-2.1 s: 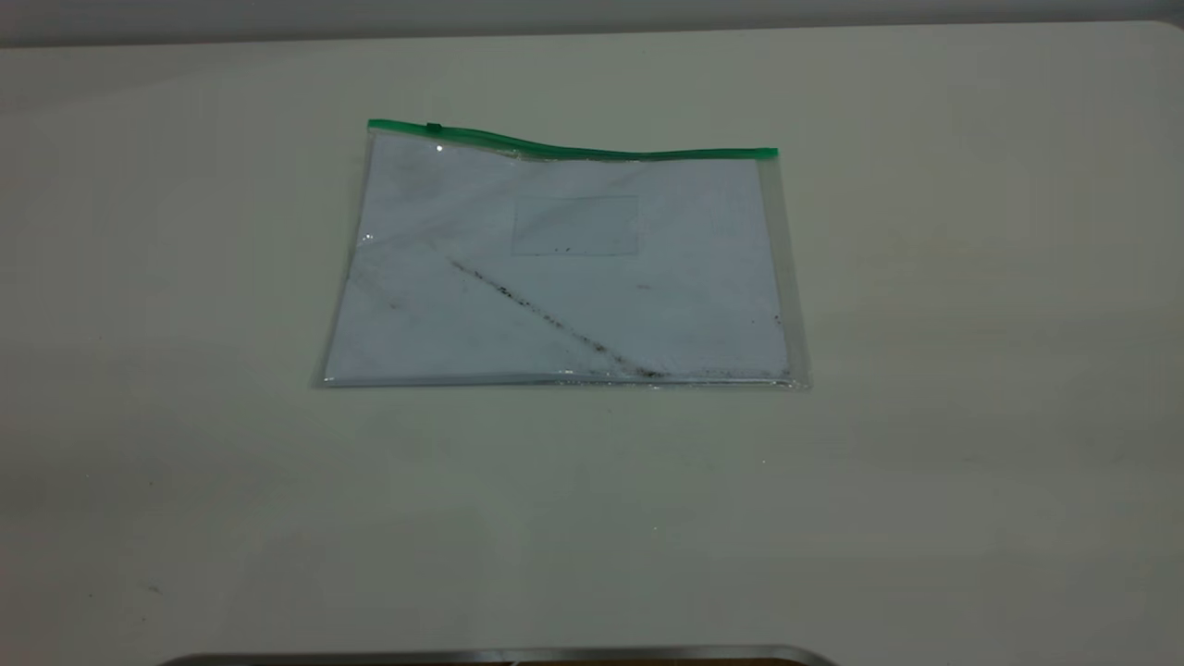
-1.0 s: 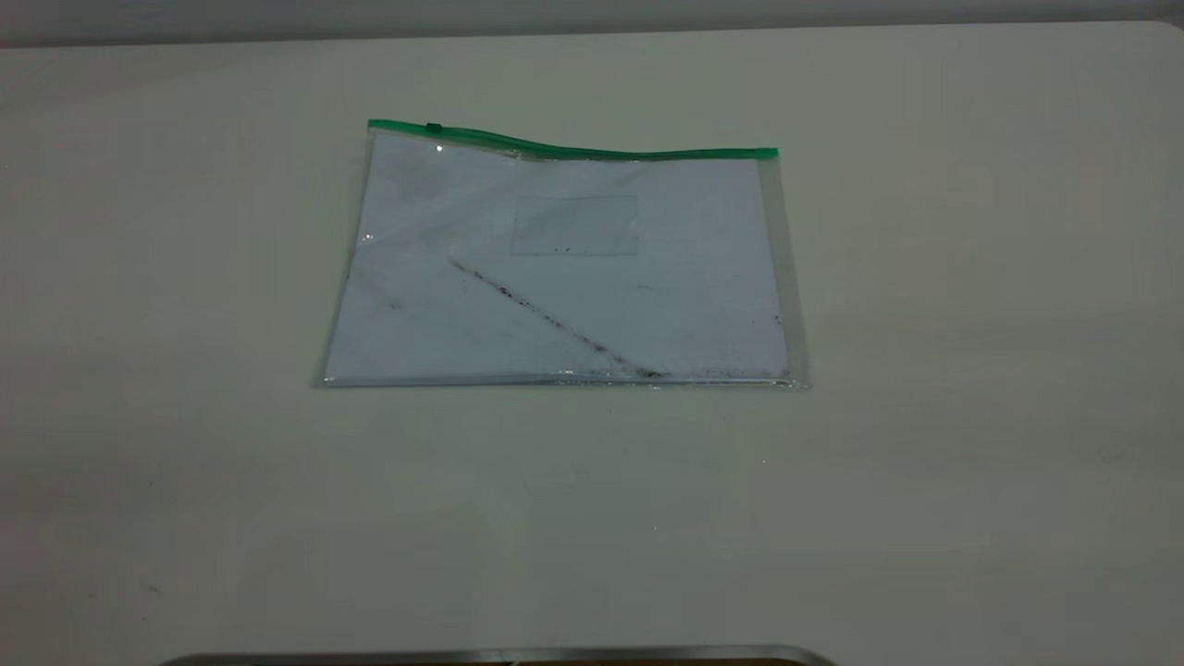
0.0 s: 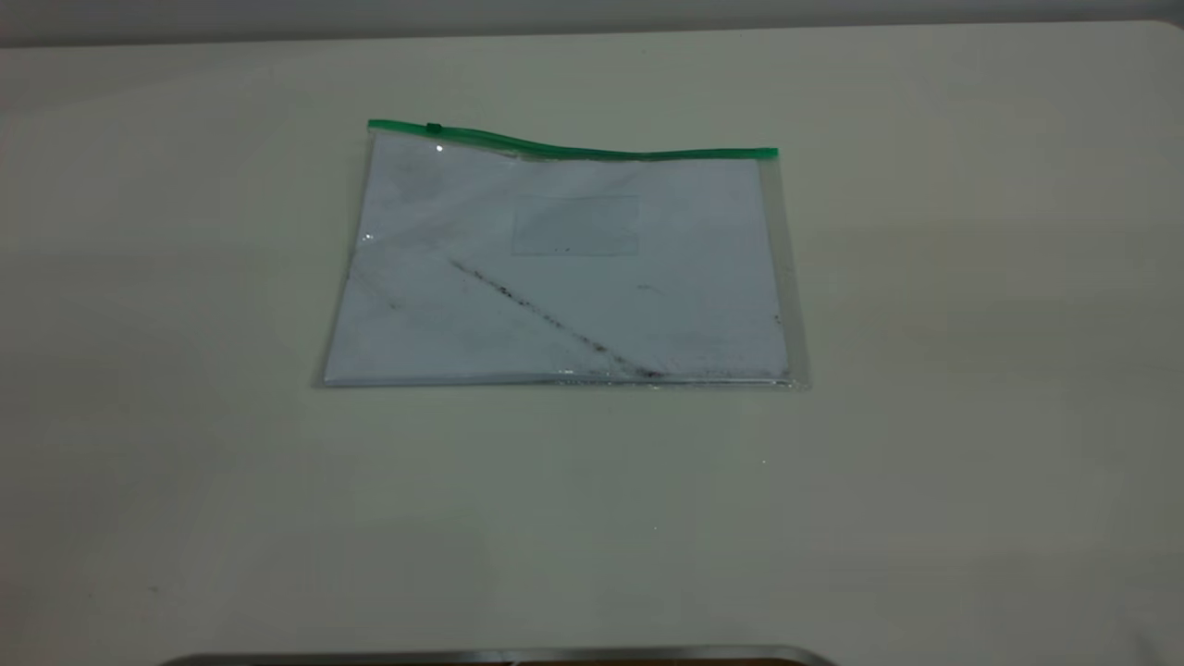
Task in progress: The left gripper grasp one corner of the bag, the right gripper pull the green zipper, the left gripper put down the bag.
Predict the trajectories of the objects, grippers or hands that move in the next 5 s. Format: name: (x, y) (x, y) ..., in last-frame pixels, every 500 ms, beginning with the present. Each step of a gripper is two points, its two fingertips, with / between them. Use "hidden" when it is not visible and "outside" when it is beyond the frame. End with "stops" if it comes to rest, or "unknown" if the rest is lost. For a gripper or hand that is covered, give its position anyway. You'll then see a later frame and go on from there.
clear document bag with green zipper: (564, 265) (564, 265) (564, 265) (564, 264) (564, 262) (574, 282) (601, 340) (590, 403) (599, 413) (608, 413) (615, 406)
robot's left gripper: outside outside (97, 52)/(159, 36) (274, 116)/(315, 97) (372, 183)/(409, 170) (431, 200)/(448, 198) (480, 223)/(481, 224) (476, 277)/(476, 279) (501, 281)/(501, 284) (509, 280)/(508, 283) (517, 266)/(517, 269)
robot's right gripper: outside outside outside outside (658, 46)/(700, 49) (653, 64)/(695, 71) (627, 27)/(654, 25) (590, 156)/(611, 160) (558, 177)/(583, 184) stops

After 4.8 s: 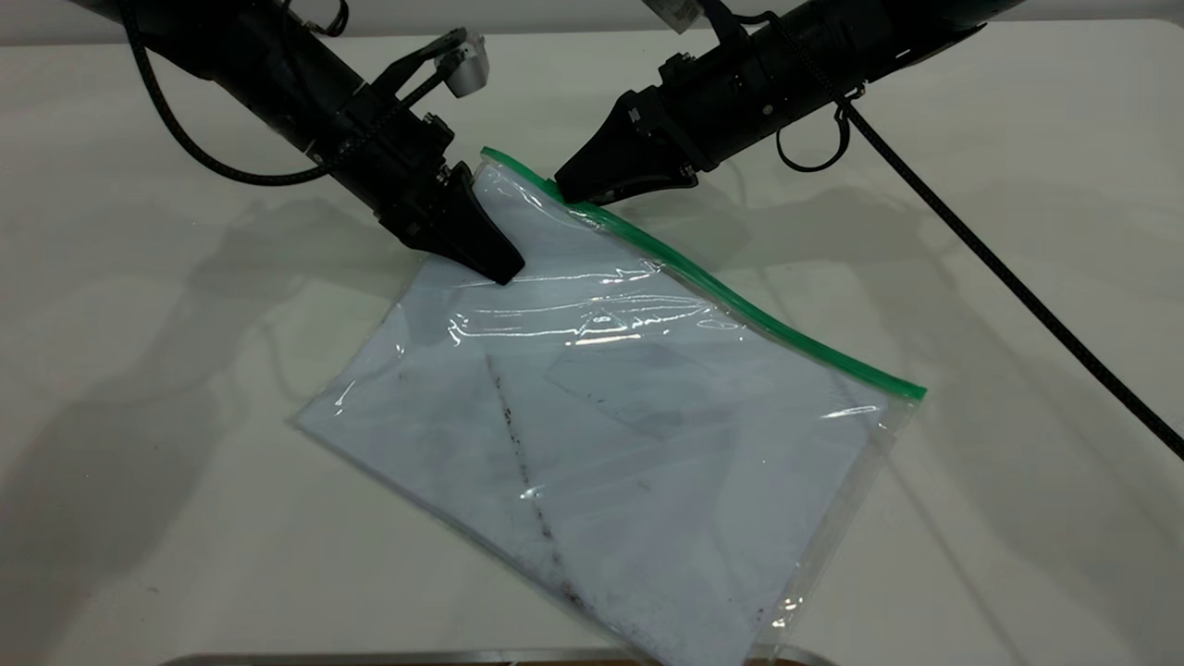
clear document bag with green zipper: (614, 409) (617, 400) (618, 396) (618, 396) (618, 395) (594, 376) (529, 340) (484, 311) (476, 278) (481, 242) (462, 190)
robot's left gripper: (517, 272)/(517, 275) (519, 260)/(519, 263) (519, 259)/(519, 262) (519, 259)/(519, 262) (519, 259)/(519, 262) (512, 237)/(511, 239) (472, 173)/(472, 174) (460, 135)/(460, 136) (448, 101)/(448, 102) (436, 73)/(437, 75) (436, 59)/(436, 60)
robot's right gripper: (560, 186)/(581, 191) (543, 161)/(560, 171) (545, 156)/(563, 164) (526, 169)/(546, 176) (534, 172)/(537, 173) (543, 157)/(544, 158) (543, 137)/(544, 139) (554, 146)/(556, 146) (569, 153)/(572, 154) (609, 197)/(612, 196) (644, 206)/(647, 205)

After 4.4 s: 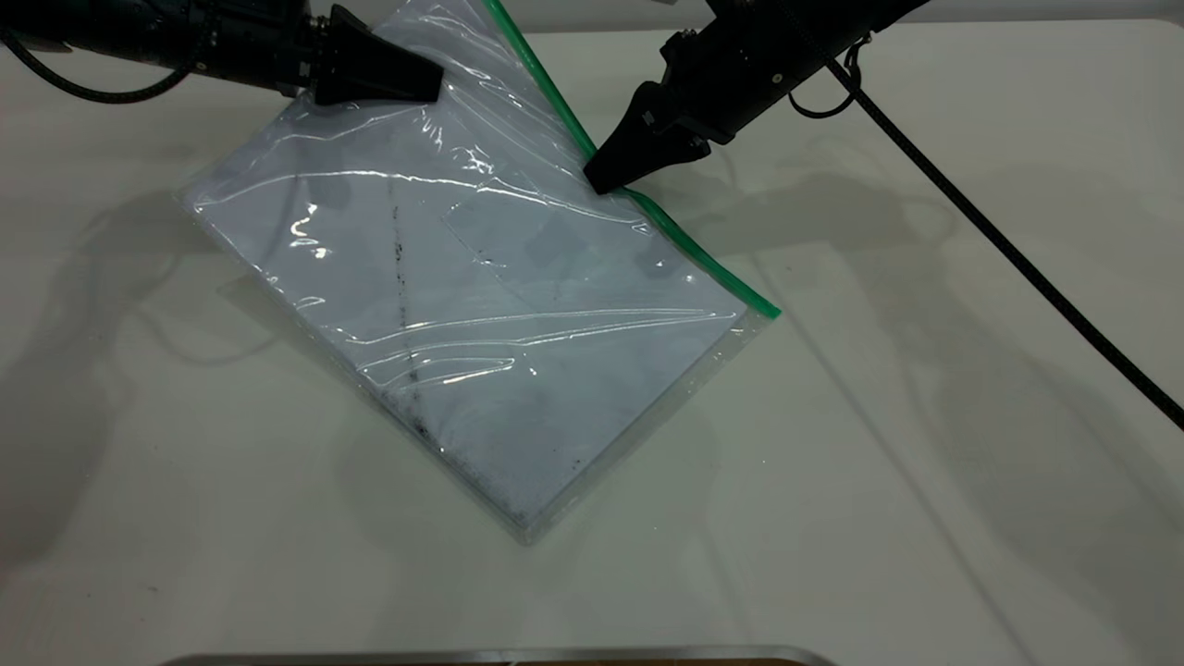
clear document bag with green zipper: (483, 248) (464, 196) (445, 144) (429, 127) (416, 154) (518, 260) (554, 326) stops
robot's left gripper: (436, 73)/(436, 75) (436, 62)/(437, 63) (427, 32)/(428, 33) outside outside (460, 83)/(473, 76) outside outside stops
robot's right gripper: (605, 193)/(607, 193) (641, 207)/(645, 206) (659, 194)/(663, 192) (755, 211)/(760, 209) (736, 175)/(748, 173) outside outside stops

